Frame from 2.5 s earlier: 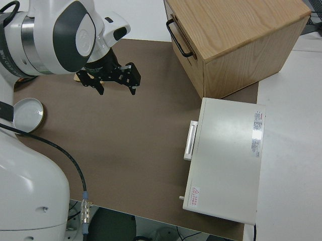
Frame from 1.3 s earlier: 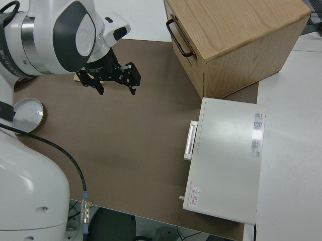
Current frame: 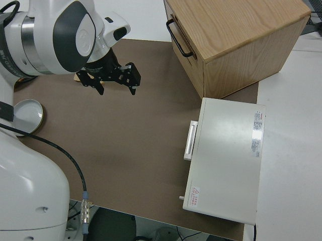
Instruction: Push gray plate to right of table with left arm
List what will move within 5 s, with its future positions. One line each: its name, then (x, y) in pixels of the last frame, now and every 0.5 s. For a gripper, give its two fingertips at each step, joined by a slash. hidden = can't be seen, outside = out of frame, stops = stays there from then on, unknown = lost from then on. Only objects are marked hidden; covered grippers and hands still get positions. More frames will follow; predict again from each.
gray plate: (27, 117) (32, 119) (37, 121) (46, 123) (63, 127) (80, 130) (94, 134) (106, 137) (116, 140) (123, 141) (130, 143)
left gripper: (13, 116)/(12, 118) (19, 118)/(17, 119) (25, 119)/(23, 120) (34, 121)/(32, 123) (49, 126)/(48, 127) (65, 131)/(63, 132) (78, 136)/(76, 137) (89, 140)/(88, 141) (99, 143)/(97, 144) (106, 145)/(105, 146) (114, 148)/(112, 149)

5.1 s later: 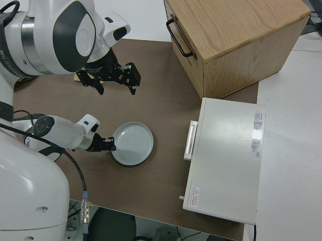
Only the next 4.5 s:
left gripper: (116, 148)/(114, 149) (118, 145)/(106, 148) (109, 140)/(90, 144) (84, 132)/(65, 134) (59, 123)/(39, 123) outside outside outside outside outside

